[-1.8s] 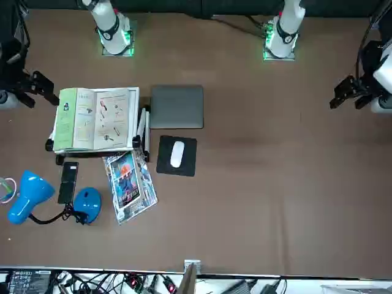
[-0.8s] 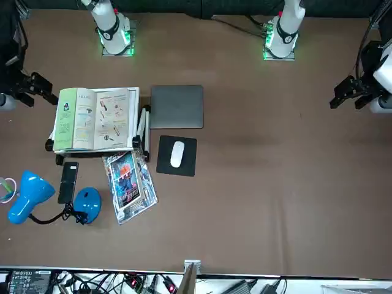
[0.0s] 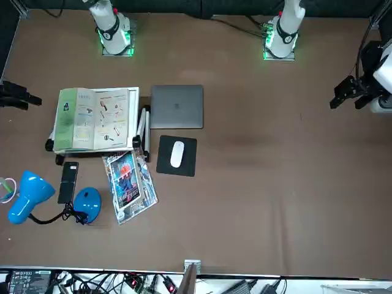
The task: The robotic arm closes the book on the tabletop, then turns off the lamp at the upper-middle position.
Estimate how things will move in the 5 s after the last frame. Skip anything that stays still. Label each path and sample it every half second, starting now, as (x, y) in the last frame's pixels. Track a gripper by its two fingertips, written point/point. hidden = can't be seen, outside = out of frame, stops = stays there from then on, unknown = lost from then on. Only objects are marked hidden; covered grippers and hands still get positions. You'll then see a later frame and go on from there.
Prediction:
left gripper: (41, 102)/(28, 108) (42, 108)/(34, 115) (47, 113)/(42, 119) (51, 116)/(46, 122) (55, 120)/(51, 125) (59, 122)/(55, 127) (63, 125)/(58, 128) (65, 126)/(61, 129) (62, 123)/(61, 125) (61, 116)/(60, 118) (69, 111)/(67, 114)

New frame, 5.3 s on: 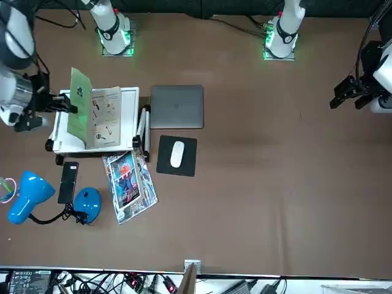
green illustrated book: (94, 114) (100, 114) (102, 115) (103, 116) (104, 116) (104, 116) stops
left gripper: (78, 109)/(77, 111) (91, 113)/(90, 115) (103, 113)/(102, 115) (110, 111)/(109, 113) (115, 109)/(114, 112) (120, 109)/(119, 111) (124, 110)/(123, 112) (128, 110)/(127, 112) (127, 109)/(125, 112) (122, 108)/(119, 113) (119, 109)/(113, 115)

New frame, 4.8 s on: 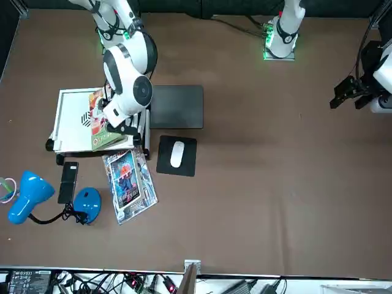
left gripper: (119, 107)/(115, 113) (118, 111)/(112, 116) (113, 127)/(109, 131) (109, 146)/(107, 149) (108, 168)/(106, 170) (105, 180)/(102, 183) (101, 187)/(99, 189) (98, 190)/(96, 192) (96, 192)/(93, 194) (93, 193)/(90, 195) (92, 193)/(90, 195)

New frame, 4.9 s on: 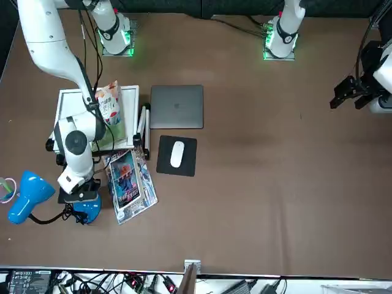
left gripper: (92, 194)/(89, 195) (93, 193)/(91, 195) (93, 193)/(91, 195) (93, 193)/(91, 195) (93, 193)/(91, 195) (94, 193)/(91, 195) (95, 194)/(92, 196) (98, 193)/(95, 195) (99, 190)/(96, 192) (97, 179)/(93, 184) (96, 164)/(91, 173)

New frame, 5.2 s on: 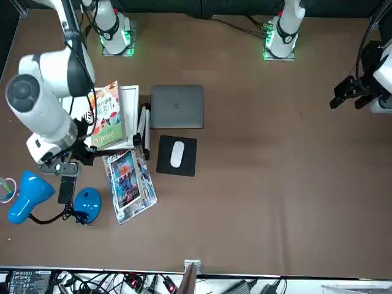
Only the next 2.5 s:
left gripper: (96, 151)/(89, 164) (84, 130)/(81, 146) (71, 118)/(73, 136) (61, 108)/(65, 128) (60, 109)/(51, 117) (60, 101)/(37, 104)

